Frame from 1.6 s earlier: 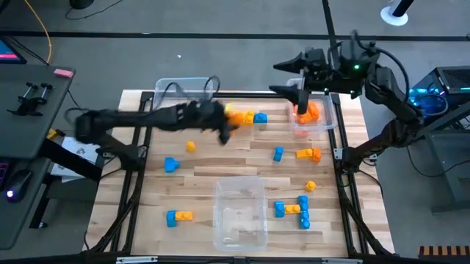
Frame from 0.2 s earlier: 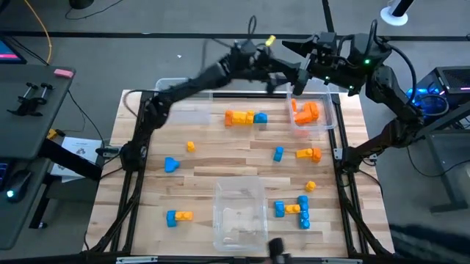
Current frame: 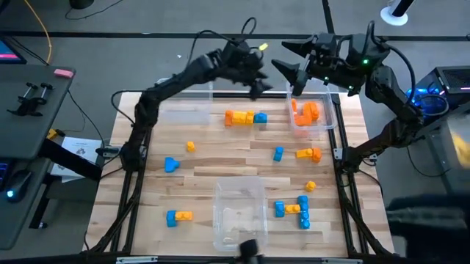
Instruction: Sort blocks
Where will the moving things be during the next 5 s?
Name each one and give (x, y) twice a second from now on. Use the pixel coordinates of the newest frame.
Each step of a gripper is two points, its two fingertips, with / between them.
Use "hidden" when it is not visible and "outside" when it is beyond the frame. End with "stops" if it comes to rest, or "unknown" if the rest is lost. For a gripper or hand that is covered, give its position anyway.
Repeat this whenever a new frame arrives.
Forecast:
rounded orange block: (316, 155) (316, 155) (316, 155) (316, 155) (316, 155) (316, 155) (316, 155) (316, 155) (316, 155) (316, 155) (306, 150)
robot's left gripper: (265, 78)/(269, 87) (235, 97)/(239, 106) (229, 97)/(228, 106) (228, 97)/(229, 104) (233, 101)/(233, 102) (223, 113)/(223, 113) (217, 96)/(217, 96) stops
robot's right gripper: (272, 61)/(281, 44) (270, 73)/(280, 55) (271, 74)/(280, 56) (268, 75)/(277, 57) (268, 78)/(276, 60) (268, 81)/(278, 66) (293, 155)/(304, 146) (311, 163)/(325, 156) (311, 161)/(322, 154) (311, 159)/(320, 155) (312, 160)/(318, 158)

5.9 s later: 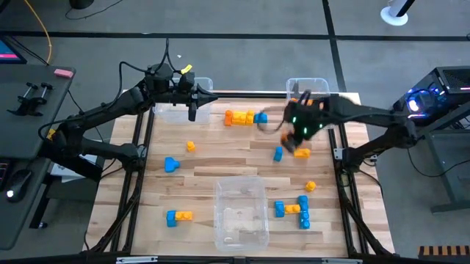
rounded orange block: (287, 139) (308, 111) stops
orange block: (228, 118) (228, 118) (228, 118) (228, 118) (228, 118) hidden (228, 118) (228, 120) (232, 132) (235, 145) (237, 150)
robot's left gripper: (217, 97)/(217, 97) (217, 99)/(218, 99) (198, 98)/(198, 98) (192, 91)/(192, 91) (193, 91)/(193, 91) (190, 90)/(190, 90) (184, 90)/(184, 90) stops
robot's right gripper: (288, 141)/(292, 138) (310, 110)/(317, 109) (277, 89)/(288, 87) (232, 107)/(239, 104) (220, 102)/(220, 102) (222, 112)/(222, 112) (226, 103)/(226, 103) (225, 110)/(225, 110) (227, 134)/(227, 134) (235, 133)/(236, 132) (230, 151)/(241, 145)

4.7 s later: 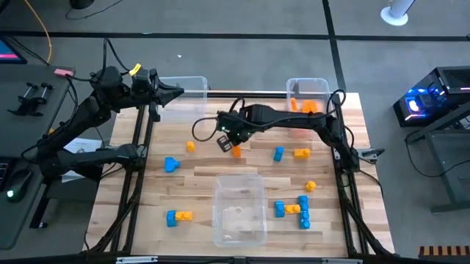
orange block: (236, 150) (237, 150) (237, 150) (237, 150) hidden (311, 117) hidden (314, 120) stops
robot's left gripper: (184, 90)/(184, 90) (184, 90)/(184, 90) (184, 91)/(184, 91) (183, 89)/(183, 89) (185, 86)/(185, 86) (209, 88)/(209, 88) (223, 98)/(223, 98) (221, 103)/(221, 103) (221, 98)/(221, 98) (212, 98)/(212, 98) (180, 80)/(180, 80)
robot's right gripper: (233, 140)/(237, 138) (228, 150)/(240, 145) (229, 149)/(241, 145) (240, 141)/(246, 138) (290, 113)/(296, 110) (312, 105)/(319, 105) (293, 103)/(307, 97) (298, 194)/(298, 177) (292, 218)/(289, 199) (289, 216)/(289, 202) (293, 187)/(294, 183)

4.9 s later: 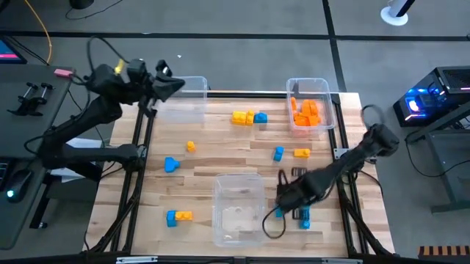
yellow block: hidden (249, 192) (245, 194) (238, 197) (234, 199) (234, 199) (234, 199) (234, 199) (234, 199) (234, 198) (236, 194)
small yellow block: (191, 146) (191, 146) (191, 146) (191, 146) (191, 146) hidden hidden hidden (216, 170) (227, 204) (228, 222)
robot's left gripper: (184, 82)/(184, 82) (184, 83)/(184, 83) (184, 103)/(184, 103) (197, 140)/(197, 140) (188, 140)/(190, 145) (187, 140)/(191, 149) (188, 144)/(192, 151) (189, 151)/(190, 154) (212, 174)/(211, 177) (226, 194)/(224, 206) (191, 202)/(190, 217)
robot's right gripper: (294, 197)/(294, 193) (257, 176)/(257, 172) (250, 205)/(249, 195) (246, 178)/(252, 164) (265, 166)/(270, 151) (266, 168)/(272, 152) (262, 168)/(268, 153) (264, 173)/(270, 157) (277, 186)/(282, 170) (277, 185)/(281, 168) (277, 183)/(280, 166)

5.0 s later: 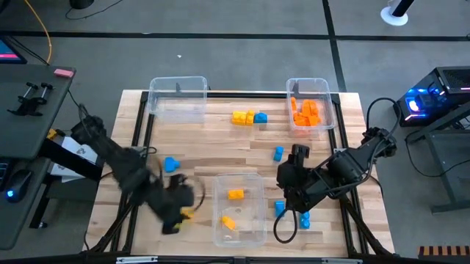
wide yellow block: (184, 216) hidden (184, 216) hidden (197, 208) (226, 190) (236, 212) (231, 215) stops
robot's left gripper: (191, 202)/(190, 217) (185, 211)/(182, 224) (182, 211)/(181, 224) (185, 211)/(184, 223) (195, 199)/(195, 205) (234, 191)/(234, 197) (239, 186)/(238, 200) (205, 152)/(205, 164) (205, 144)/(208, 154) (203, 134)/(207, 142) (203, 125)/(207, 132)
robot's right gripper: (277, 183)/(280, 166) (275, 178)/(278, 161) (274, 179)/(280, 164) (274, 179)/(280, 164) (277, 182)/(282, 166) (276, 180)/(282, 164) (277, 185)/(285, 171) (315, 188)/(325, 179) (308, 184)/(317, 178) (309, 189)/(315, 180) (309, 192)/(315, 184)

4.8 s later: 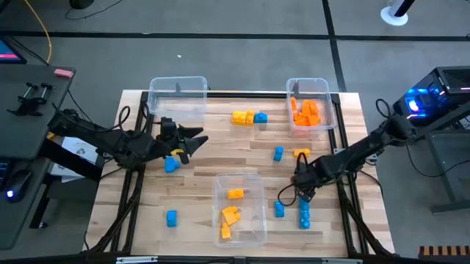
small yellow block: hidden hidden (277, 187) (250, 204) (248, 216) stops
robot's left gripper: (204, 129)/(208, 136) (192, 110)/(195, 118) (169, 94)/(174, 106) (167, 100)/(171, 113) (170, 107)/(170, 120) (167, 99)/(171, 111) (170, 98)/(175, 107) (170, 99)/(175, 109) (167, 107)/(167, 119) (162, 104)/(161, 116) (163, 103)/(162, 114)
robot's right gripper: (307, 192)/(314, 182) (311, 189)/(314, 184) (271, 187)/(273, 181) (243, 211)/(250, 198) (283, 177)/(291, 167) (304, 157)/(310, 147) (306, 155)/(309, 144) (301, 151)/(307, 141) (301, 155)/(310, 152) (314, 147)/(314, 147) (314, 143)/(314, 143)

